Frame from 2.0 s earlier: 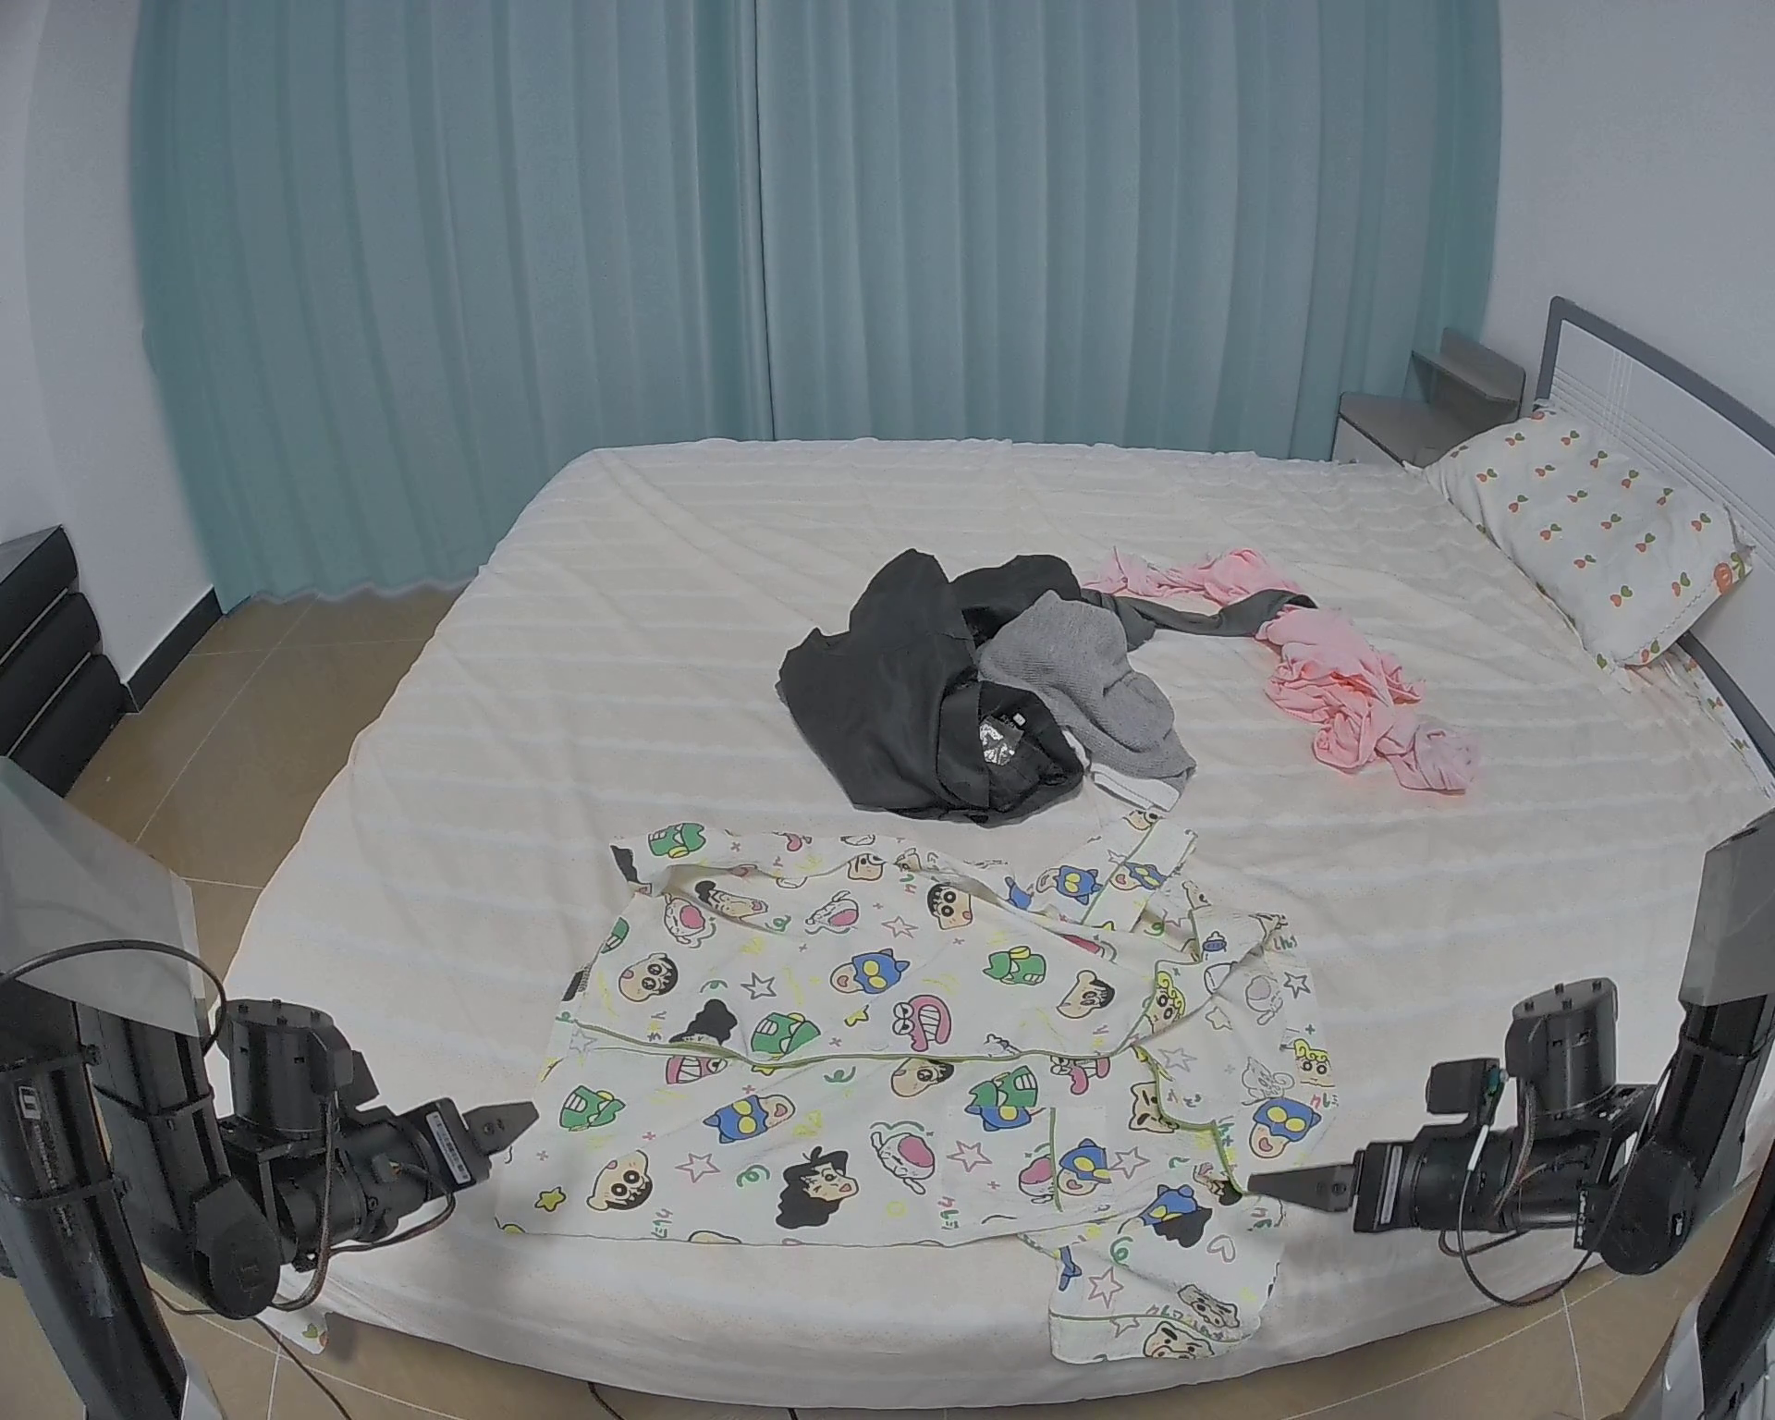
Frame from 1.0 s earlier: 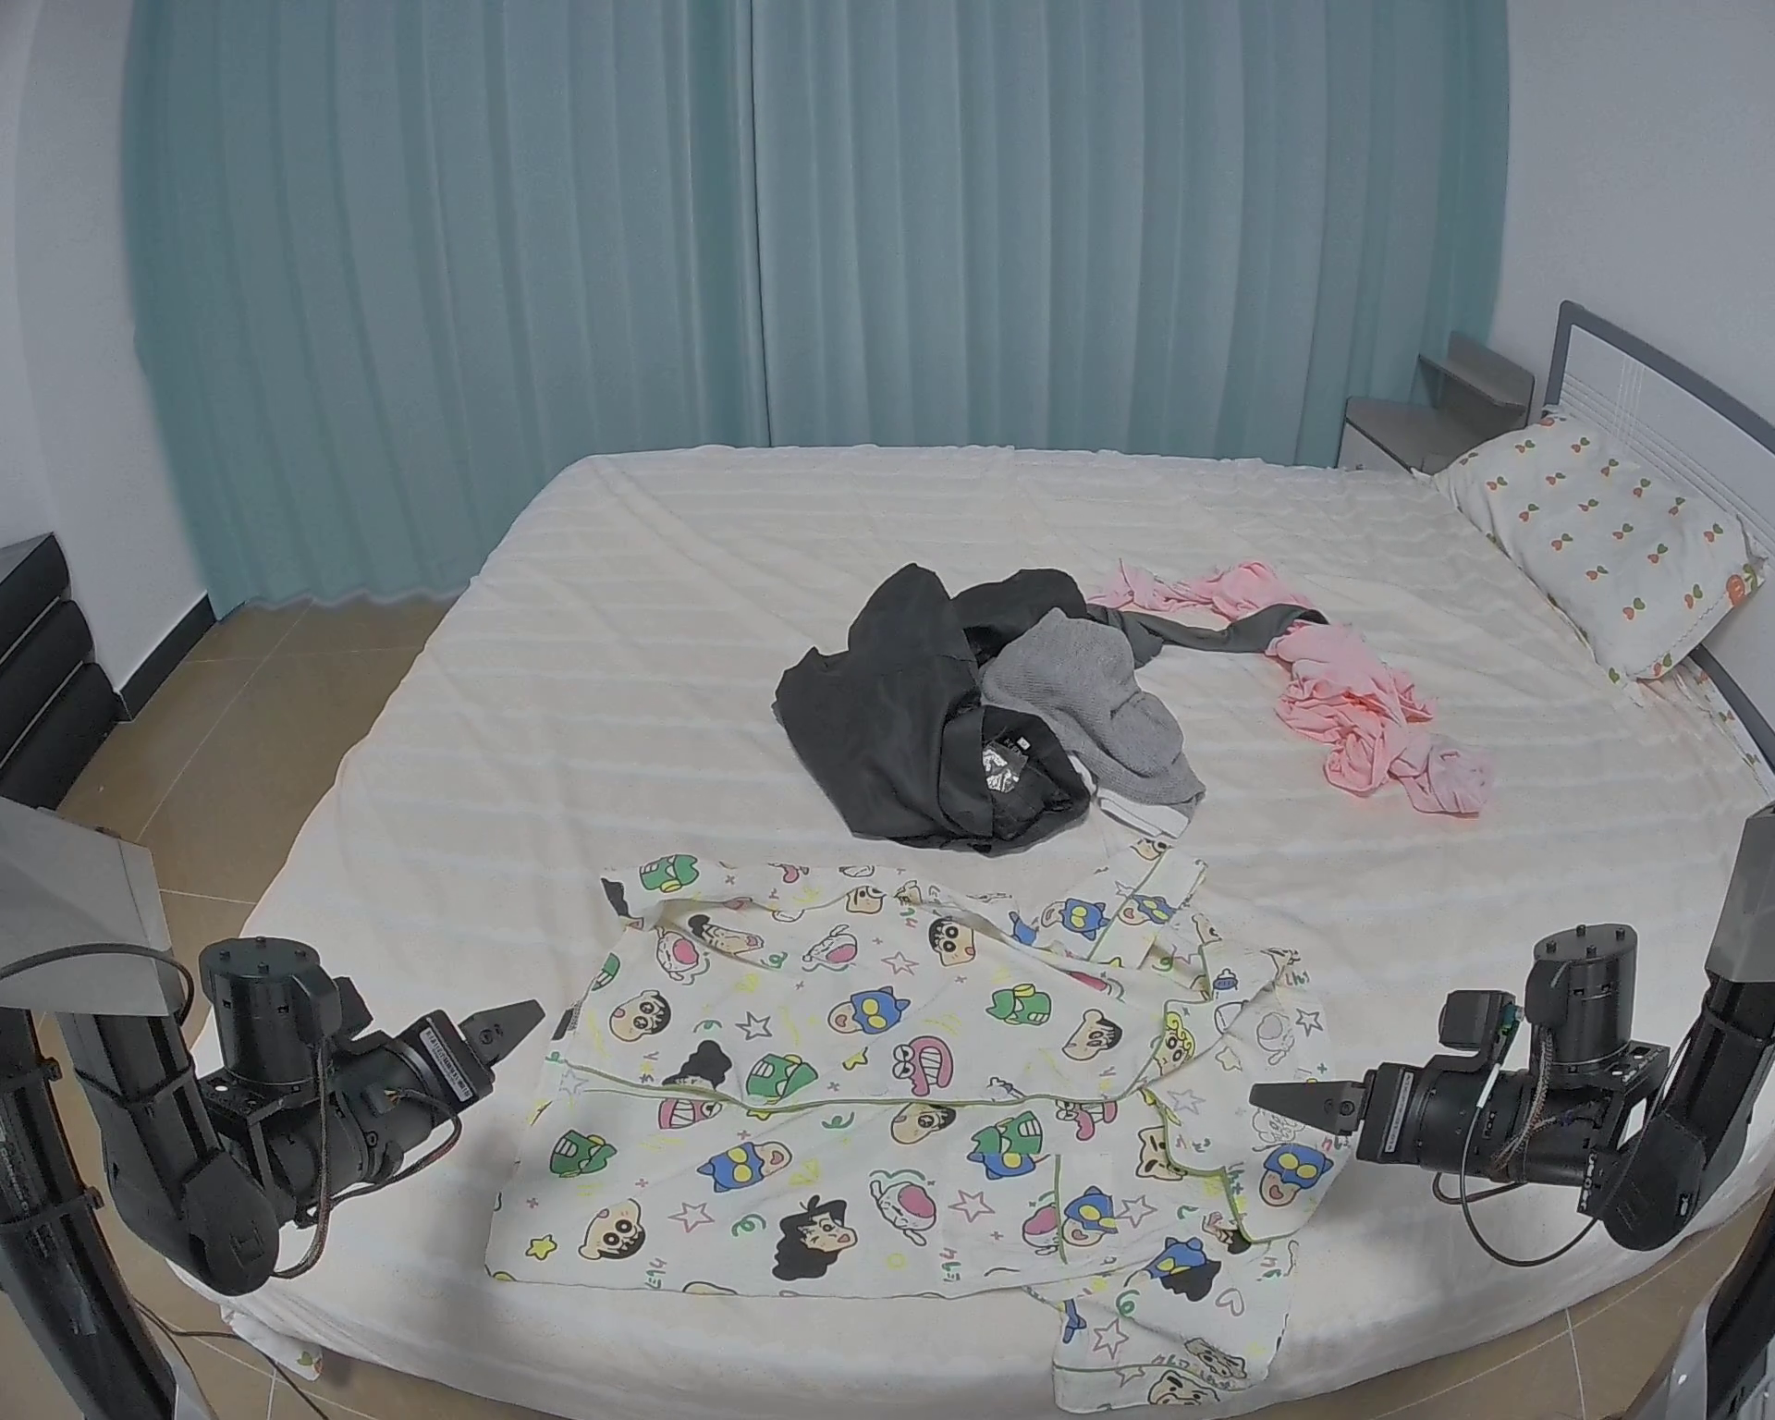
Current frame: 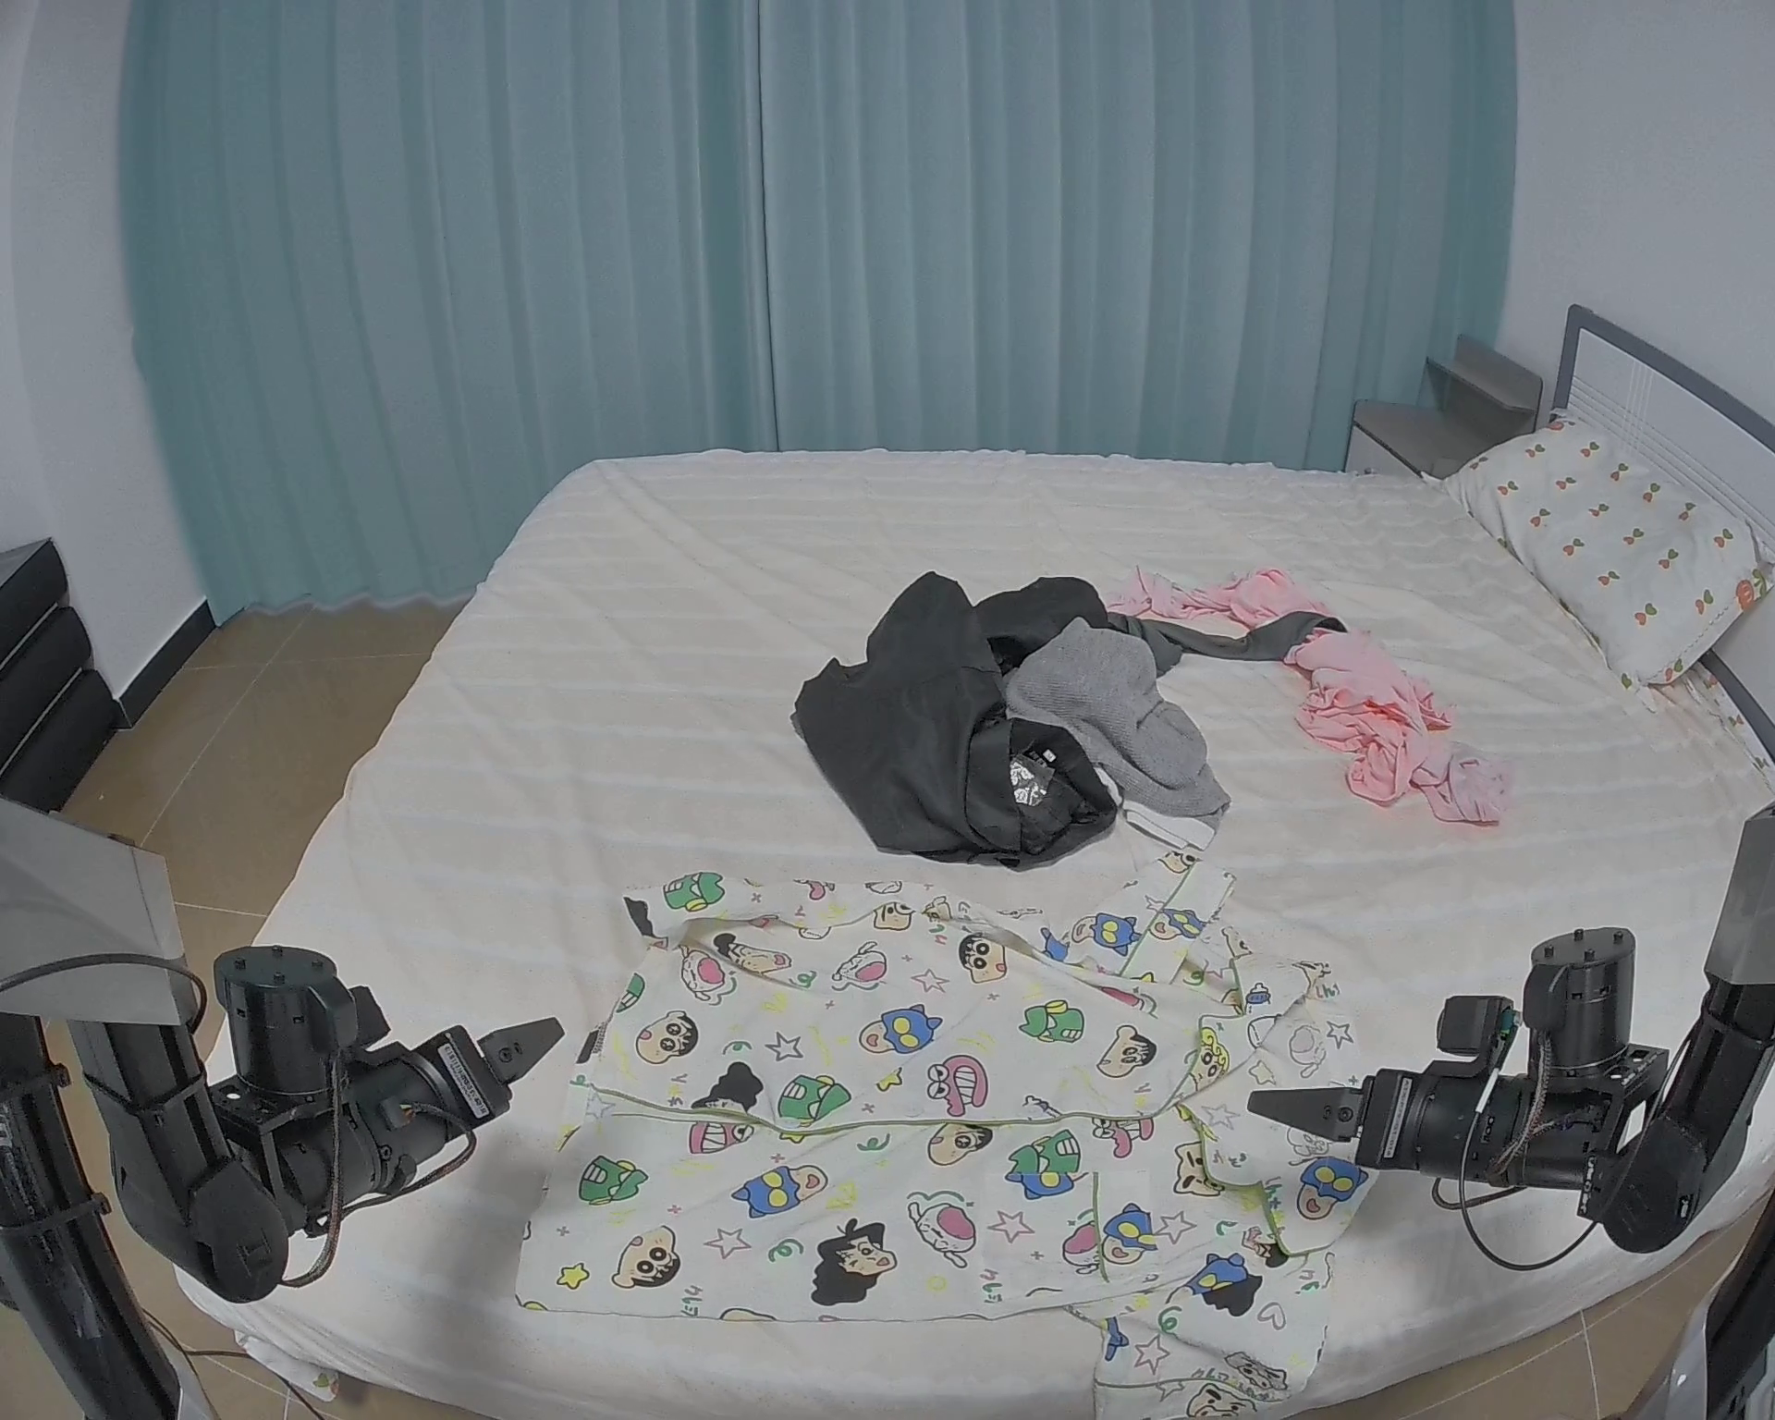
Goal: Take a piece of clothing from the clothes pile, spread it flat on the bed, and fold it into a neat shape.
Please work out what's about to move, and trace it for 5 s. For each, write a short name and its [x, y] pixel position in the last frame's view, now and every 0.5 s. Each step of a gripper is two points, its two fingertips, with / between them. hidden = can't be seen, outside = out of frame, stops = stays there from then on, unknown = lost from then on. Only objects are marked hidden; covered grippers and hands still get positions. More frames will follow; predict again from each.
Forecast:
cartoon print pajama shirt: [965, 1121] [960, 1151] [952, 1167] [945, 1182] [937, 1198] stops
robot's left gripper: [462, 1083]/[555, 1031] [500, 1059]/[597, 1012] [529, 1011]/[631, 976] [578, 1008]/[677, 977] [639, 967]/[643, 965] [624, 870]/[628, 868] [576, 876]/[660, 837] [544, 926]/[632, 866] [501, 1015]/[588, 947] [491, 1021]/[577, 951] [491, 1029]/[578, 960]
robot's right gripper: [1257, 1097]/[1338, 1109] [1253, 1094]/[1334, 1105] [1239, 1112]/[1321, 1121] [1229, 1126]/[1313, 1134] [1225, 1125]/[1309, 1133] [1223, 1129]/[1306, 1136] [1219, 1081]/[1295, 1102] [1180, 1002]/[1260, 1040] [1091, 990]/[1183, 1041] [1073, 1028]/[1171, 1073] [1050, 980]/[1147, 1028]

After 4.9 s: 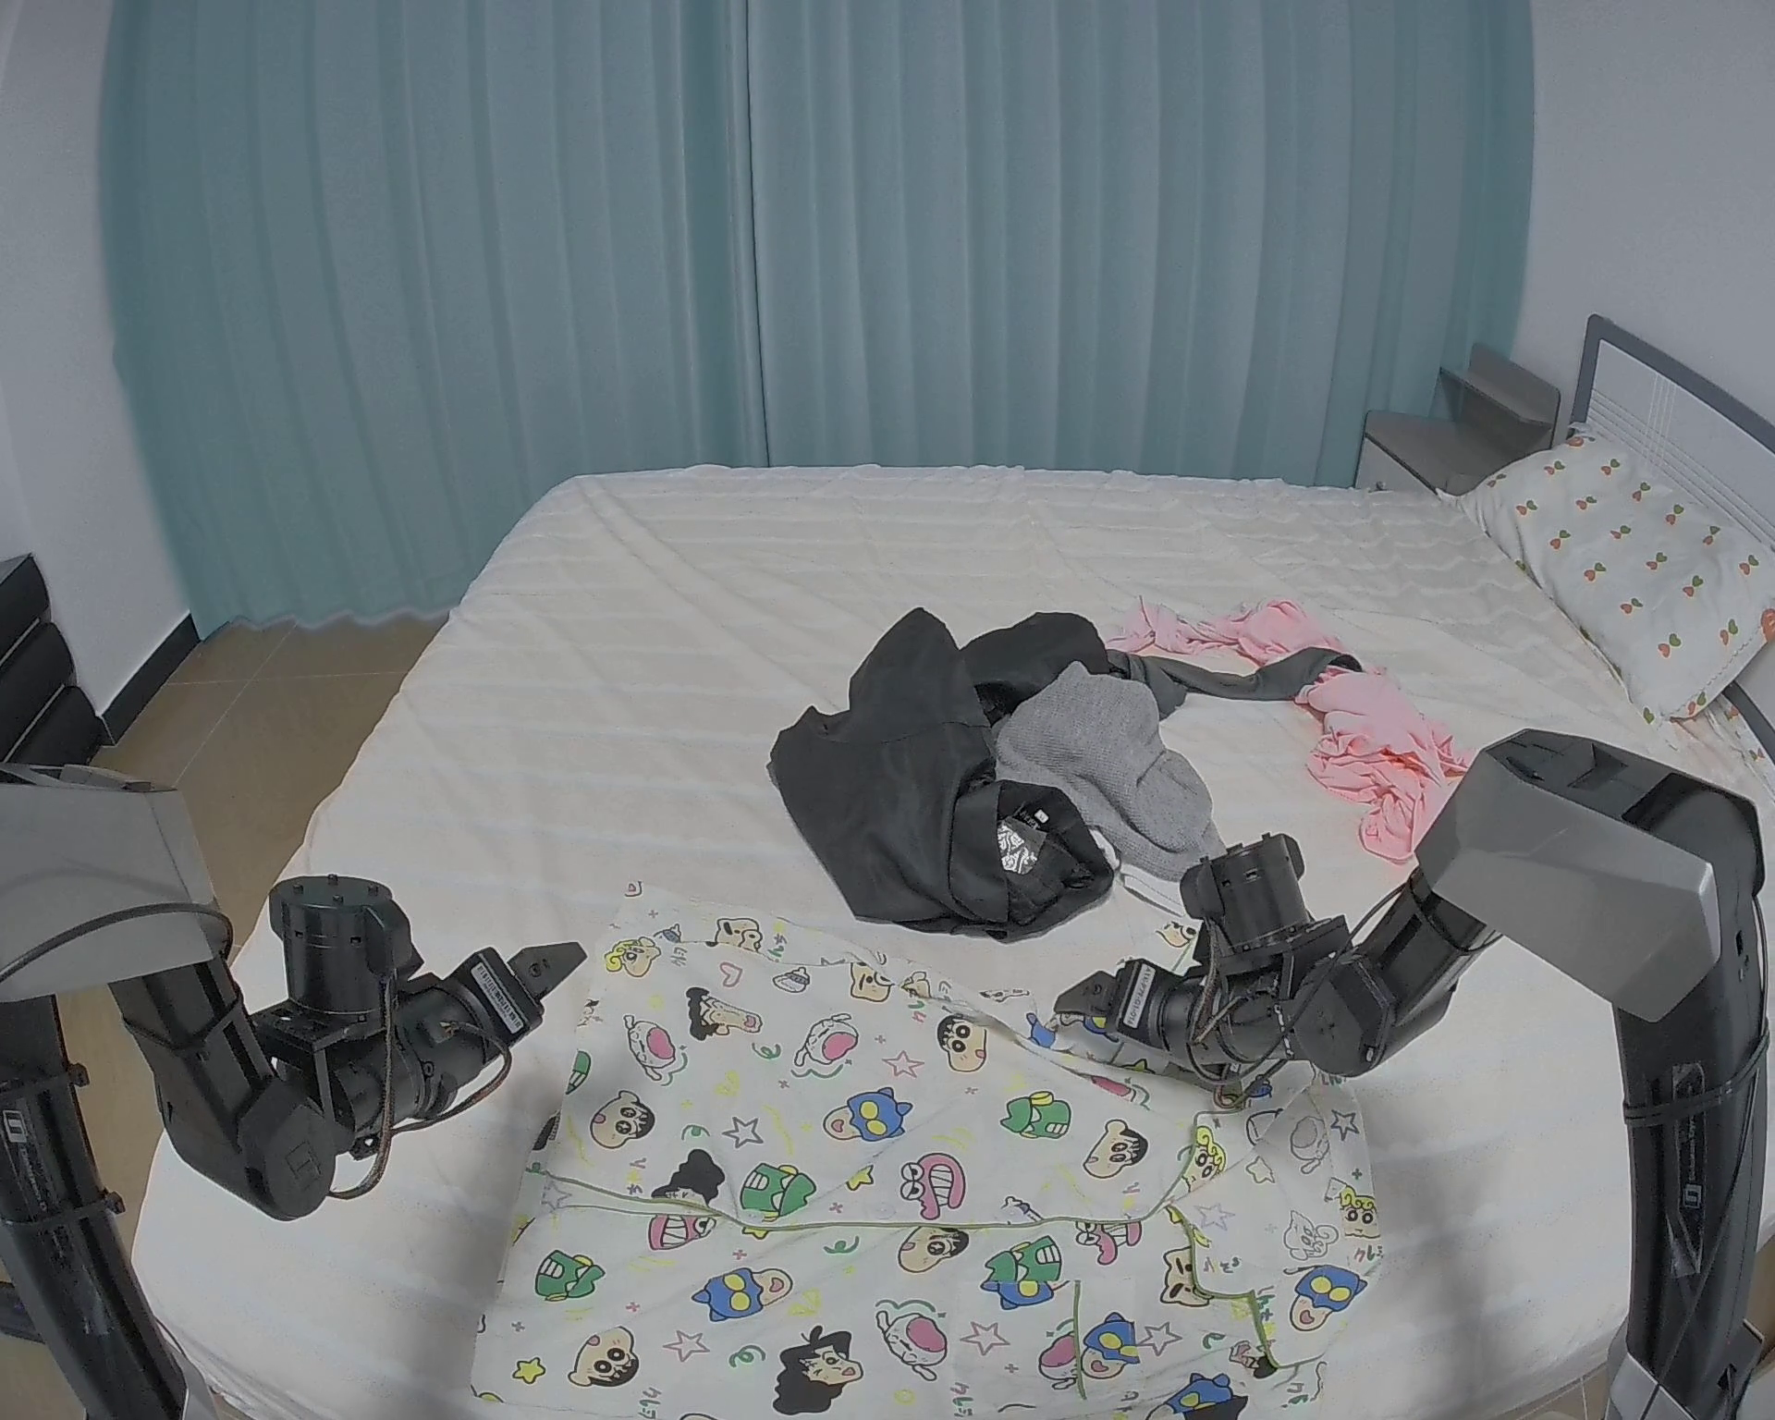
cartoon print pajama shirt: [932, 1190] [932, 1187] [932, 1181] [932, 1181] [933, 1181] [934, 1179] [936, 1177] [937, 1176] [937, 1153] [969, 1082] [1012, 1037]
robot's left gripper: [491, 1028]/[577, 959] [481, 1028]/[568, 959] [477, 1028]/[565, 958] [479, 1033]/[567, 964] [482, 1034]/[572, 966] [490, 1035]/[581, 968] [488, 1033]/[579, 967] [487, 1057]/[580, 992] [477, 1096]/[572, 1034] [470, 1133]/[567, 1075] [483, 1167]/[586, 1123]
robot's right gripper: [1061, 996]/[1159, 1042] [1022, 838]/[1099, 912] [1064, 749]/[1133, 825] [1139, 866]/[1215, 923] [1125, 939]/[1205, 979] [1202, 931]/[1206, 933] [1239, 900]/[1242, 902] [1238, 869]/[1304, 925] [1265, 957]/[1338, 1017] [1243, 1062]/[1323, 1105] [1239, 1123]/[1323, 1159]

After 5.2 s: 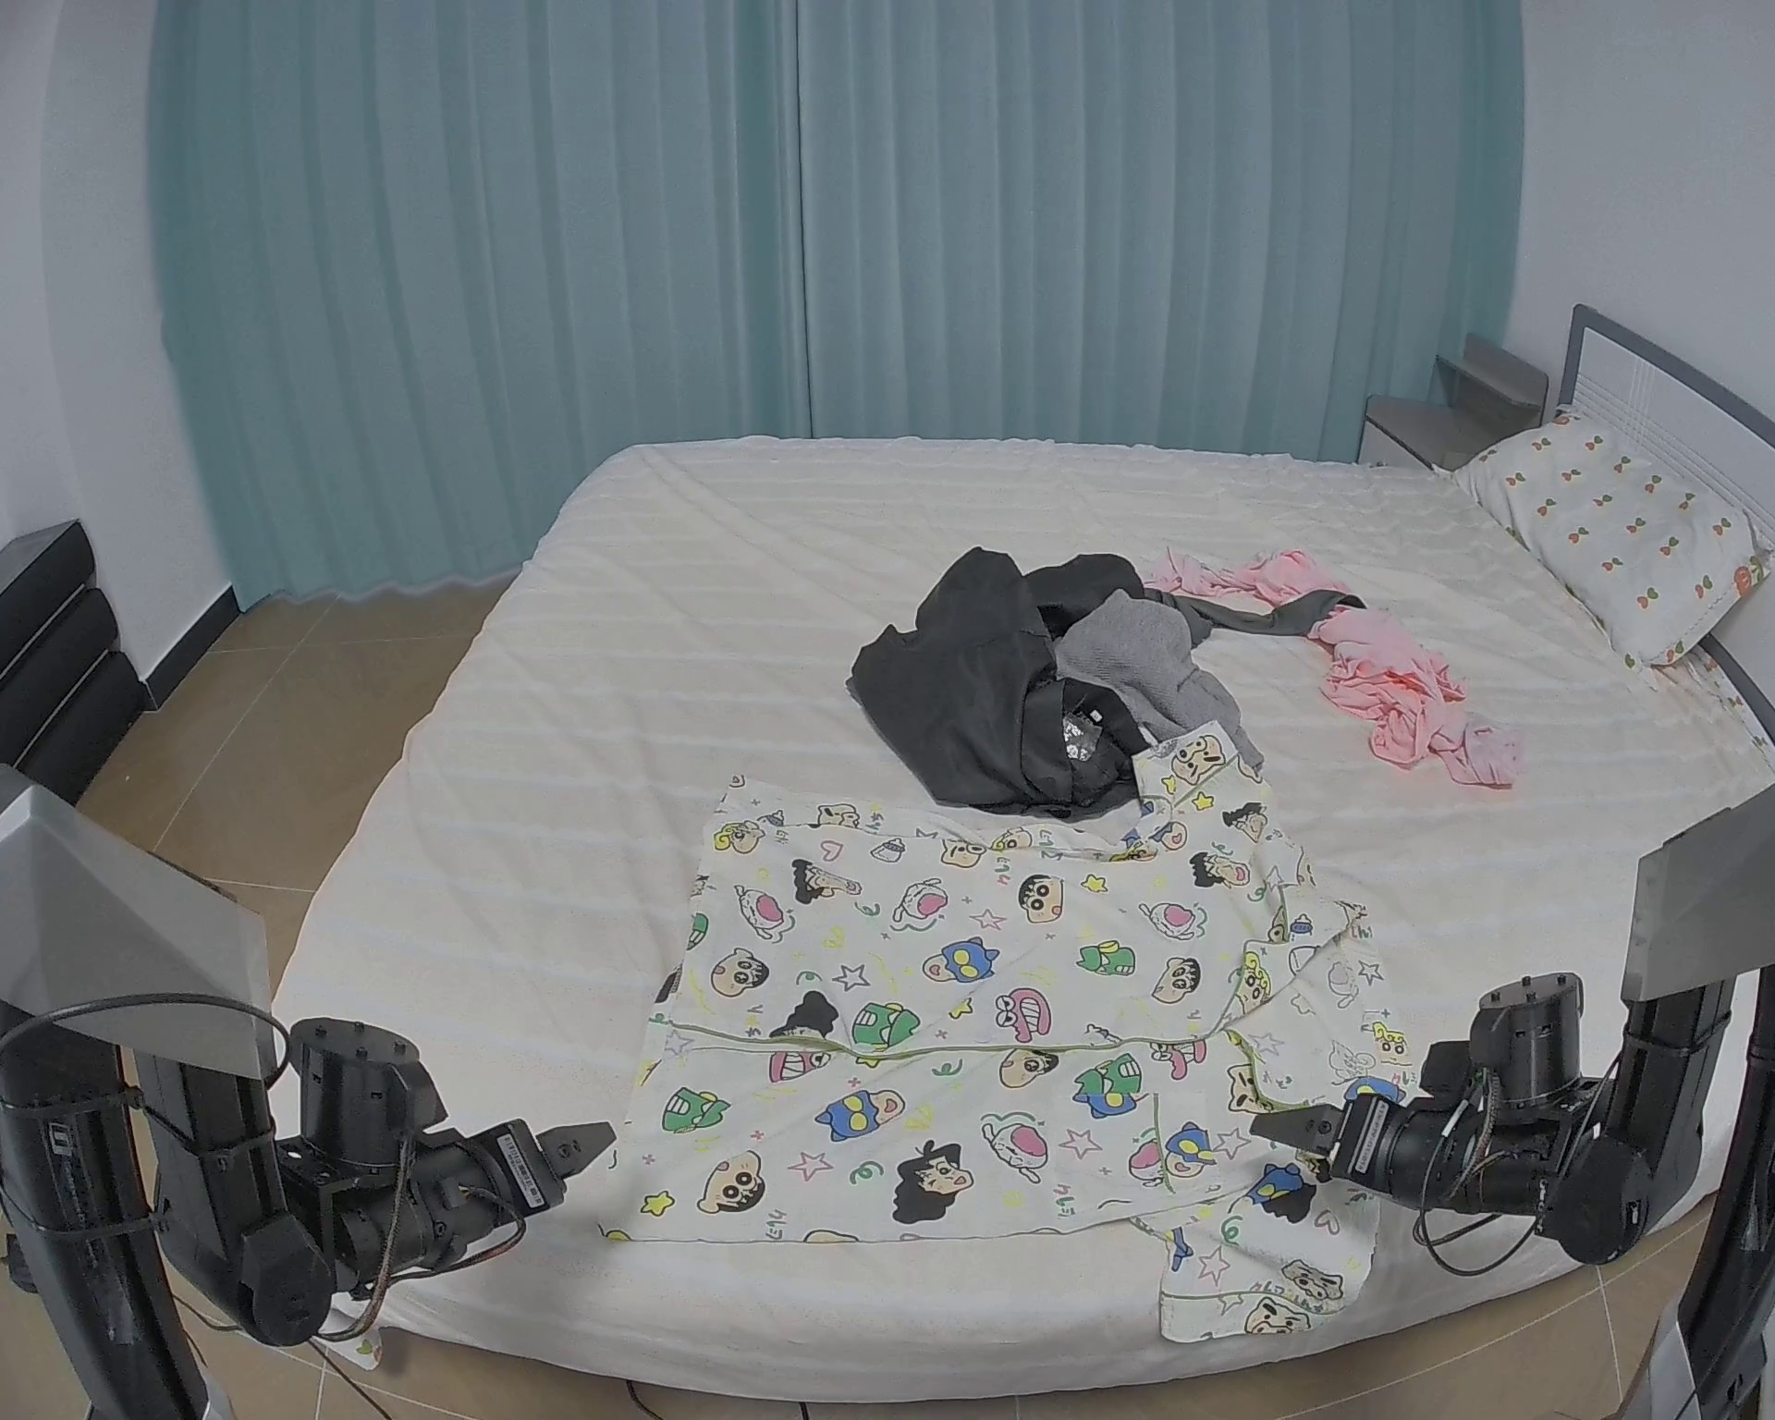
cartoon print pajama shirt: [1026, 1032] [1023, 1010] [1021, 993] stops
robot's left gripper: [503, 1179]/[607, 1138] [529, 1199]/[637, 1162] [528, 1191]/[636, 1152] [532, 1187]/[640, 1148] [538, 1192]/[647, 1160] [570, 1158]/[681, 1131] [602, 1151]/[714, 1130] [648, 1143]/[652, 1142] [611, 1125]/[615, 1124] [595, 1098]/[599, 1097] [584, 1081]/[588, 1080]
robot's right gripper: [1261, 1127]/[1343, 1163] [1291, 1163]/[1378, 1183] [1289, 1193]/[1381, 1197] [1223, 1242]/[1319, 1222] [1236, 1212]/[1293, 1204] [1255, 1208]/[1259, 1208] [1258, 1212]/[1262, 1212] [1261, 1215]/[1265, 1215] [1260, 1224]/[1264, 1224] [1267, 1199]/[1269, 1199] [1272, 1193]/[1274, 1193]

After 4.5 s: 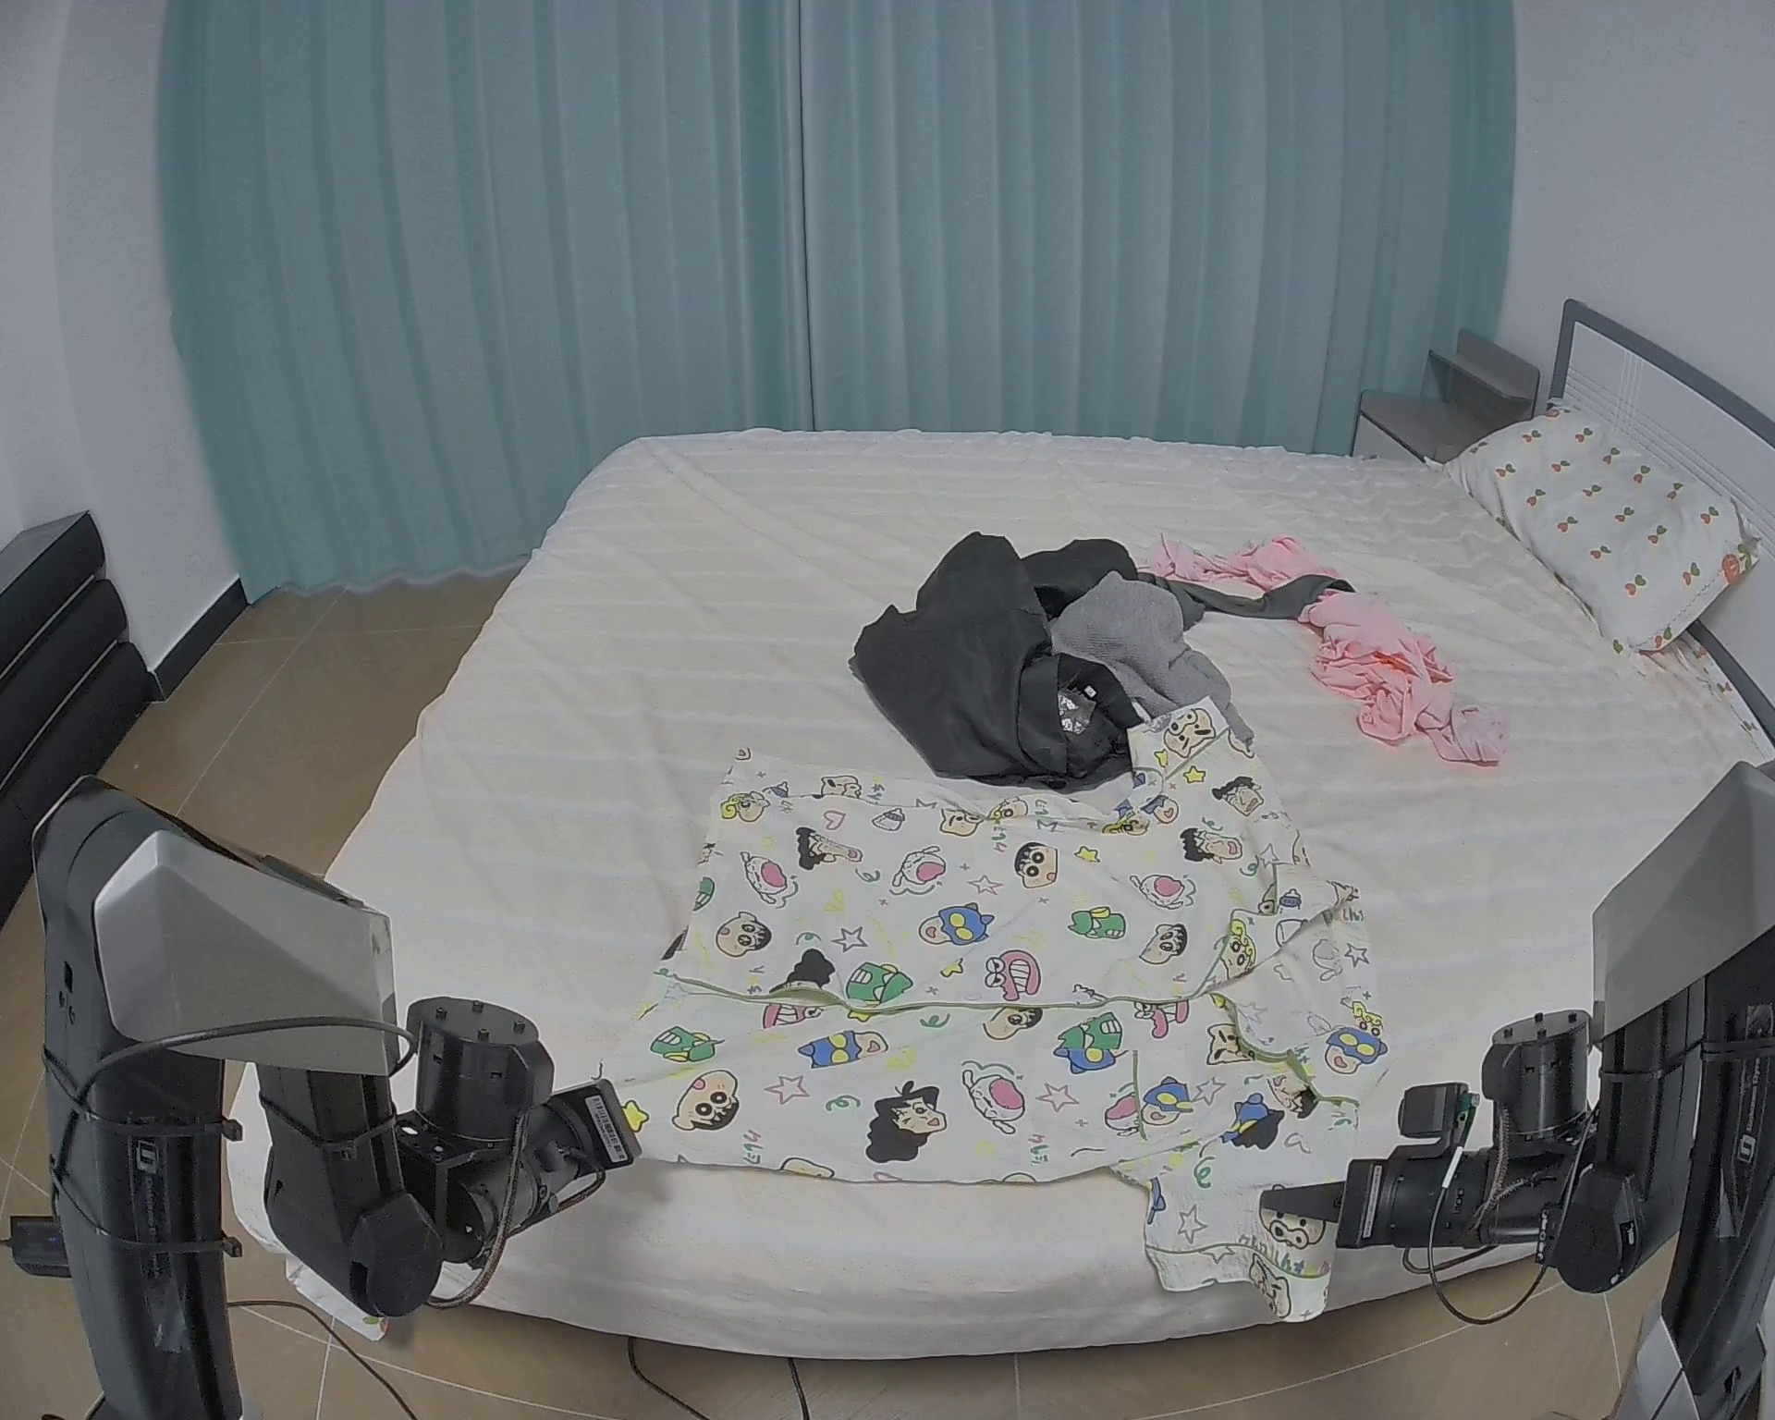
robot's left gripper: [595, 1098]/[599, 1097] [584, 1081]/[588, 1080] [602, 1130]/[606, 1129] [611, 1141]/[615, 1140] [579, 1146]/[643, 1130] [580, 1145]/[690, 1126] [634, 1142]/[690, 1135] [645, 1084]/[651, 1083] [627, 1007]/[632, 1005] [612, 966]/[617, 964] [590, 1012]/[596, 1010]
robot's right gripper: [1267, 1199]/[1269, 1199] [1272, 1193]/[1274, 1193] [1233, 1244]/[1310, 1218] [1204, 1256]/[1285, 1220] [1240, 1247]/[1244, 1246] [1241, 1246]/[1245, 1245] [1241, 1240]/[1245, 1239] [1244, 1213]/[1248, 1212] [1252, 1135]/[1255, 1135] [1268, 1088]/[1271, 1088] [1293, 1089]/[1295, 1089]

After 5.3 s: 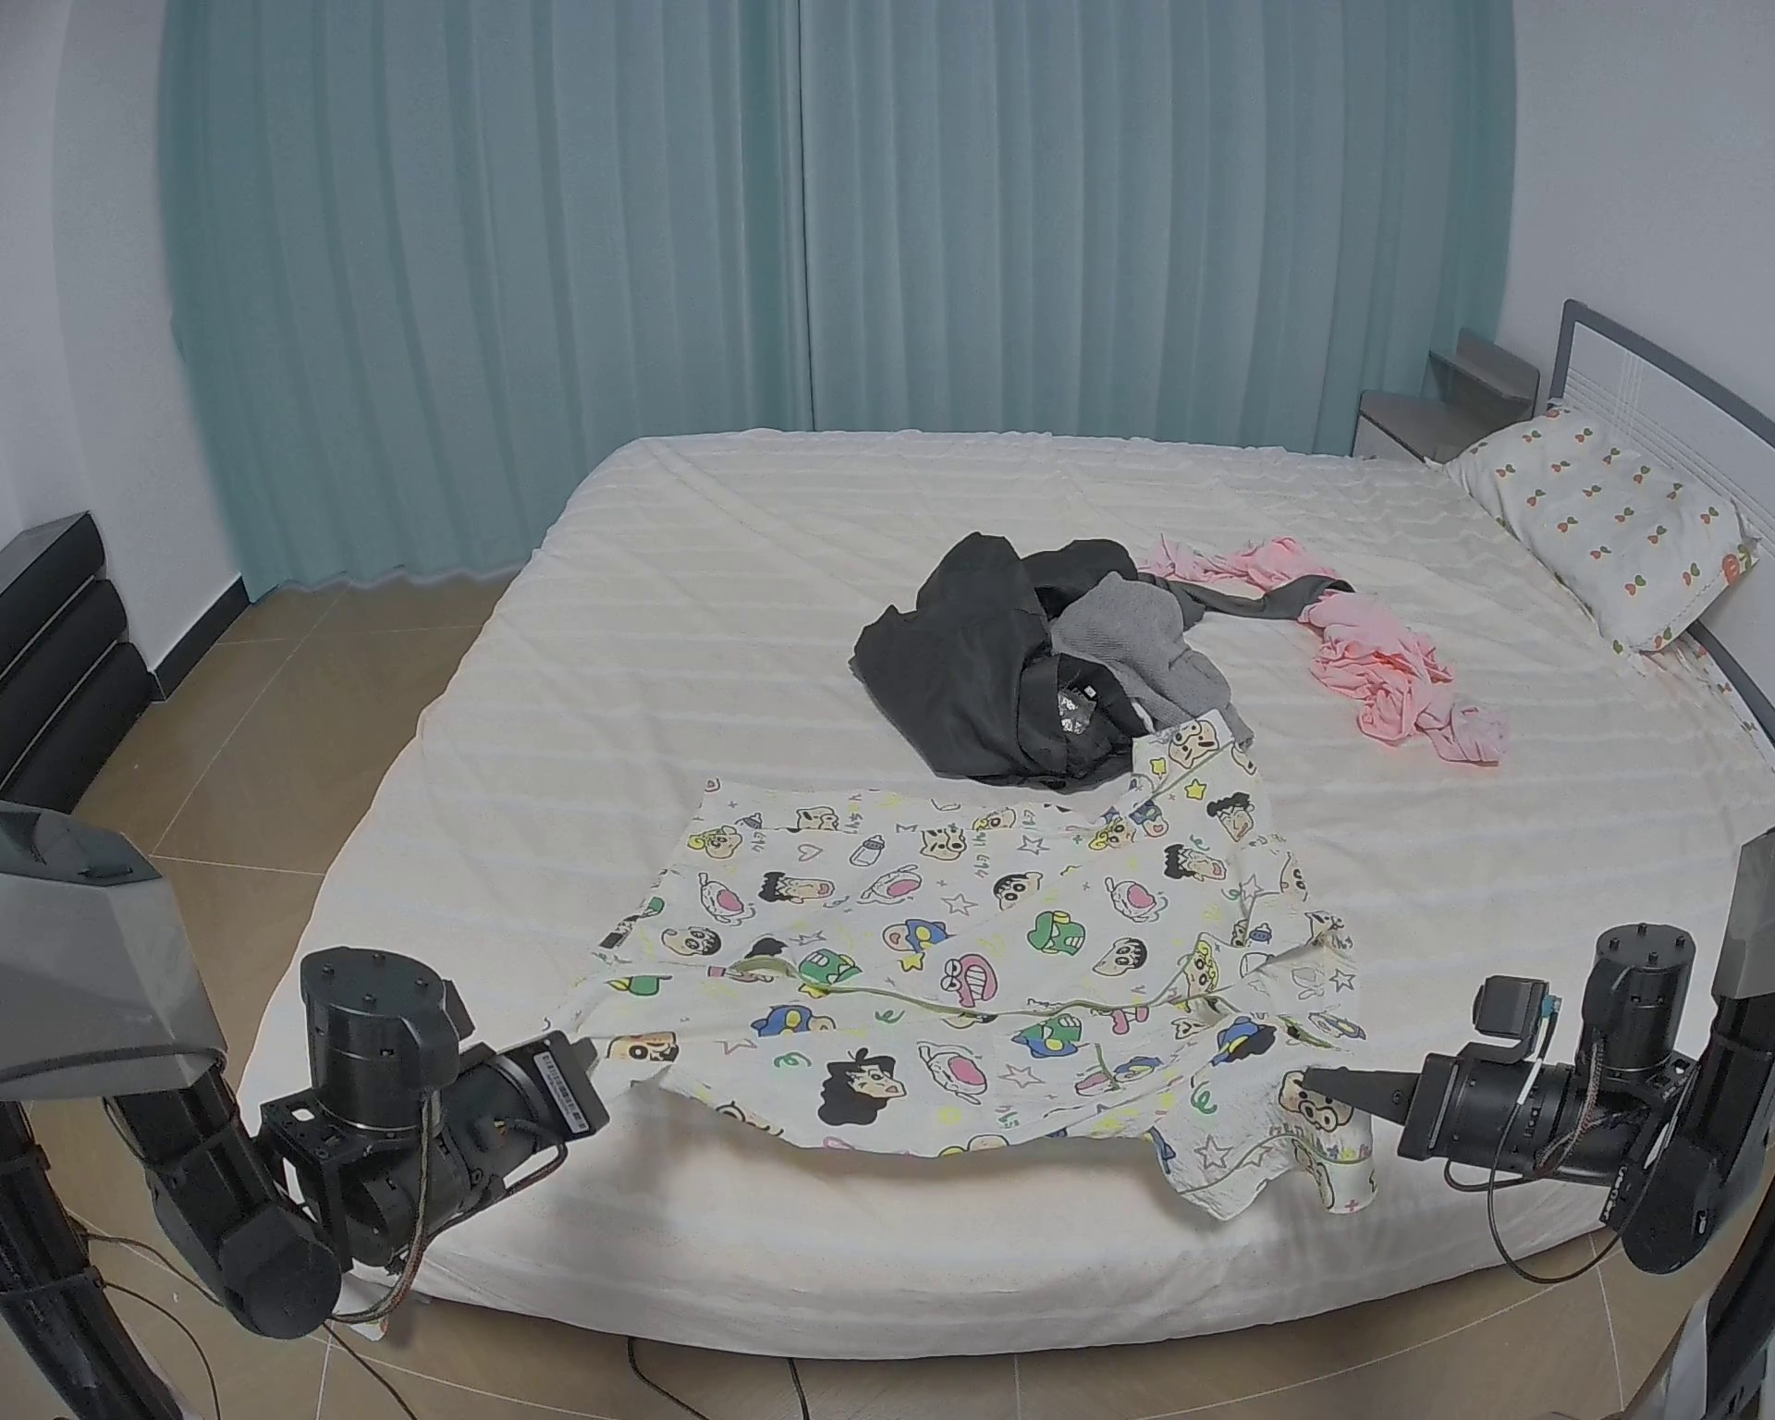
cartoon print pajama shirt: [990, 973] [990, 990] [1010, 975] [1002, 946] stops
robot's left gripper: [580, 1063]/[585, 1061] [594, 1113]/[599, 1111] [625, 1009]/[630, 1007] [626, 910]/[631, 907] [651, 909]/[656, 906] [606, 961]/[689, 887] [552, 981]/[622, 891] [528, 1000]/[593, 914] stops
robot's right gripper: [1312, 1072]/[1315, 1072] [1319, 1099]/[1322, 1100] [1323, 1037]/[1325, 1038] [1307, 951]/[1309, 953] [1299, 941]/[1303, 943] [1308, 933]/[1362, 974] [1331, 995]/[1387, 1022] [1306, 1012]/[1353, 1018] [1254, 1041]/[1299, 1035] [1239, 1070]/[1268, 1063] [1267, 1018]/[1270, 1017]

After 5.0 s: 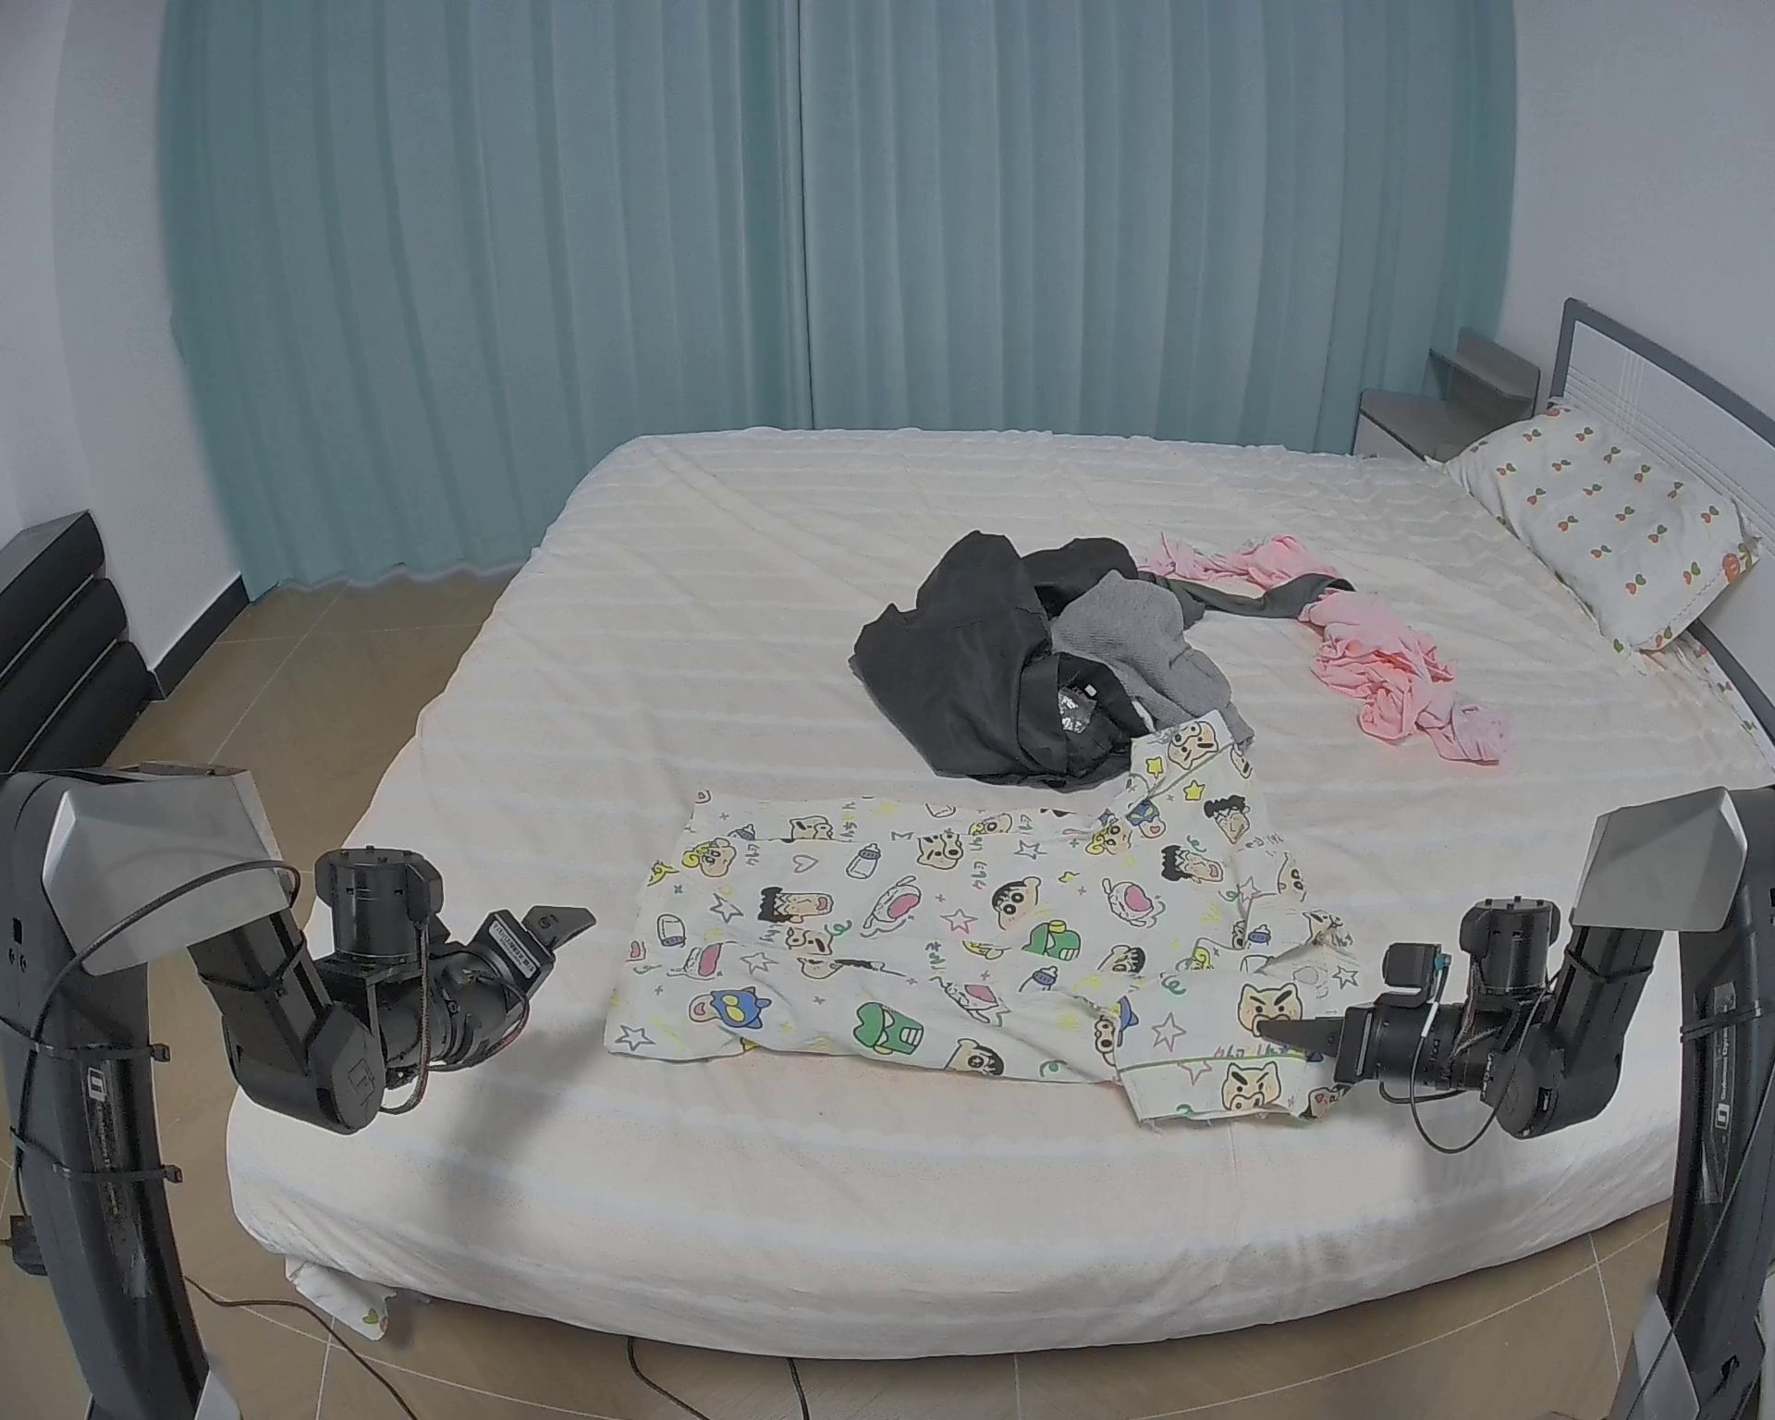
cartoon print pajama shirt: [996, 937] [990, 929] [990, 931] [990, 933] [990, 935] [990, 932] [990, 932] [993, 978] [996, 1023] stops
robot's left gripper: [525, 1006]/[588, 924] [526, 1009]/[590, 927] [527, 1010]/[591, 928] [526, 1012]/[592, 931] [525, 1017]/[592, 938] [526, 1012]/[592, 933] [517, 1010]/[582, 917] [552, 974]/[639, 892] [568, 1018]/[674, 992] [588, 1064]/[688, 1054] [634, 1068]/[674, 1065]
robot's right gripper: [1267, 1018]/[1270, 1017] [1267, 970]/[1274, 971] [1299, 910]/[1353, 929] [1193, 938]/[1252, 963] [1119, 1003]/[1197, 1029] [1136, 949]/[1210, 983] [1165, 947]/[1231, 986] stops

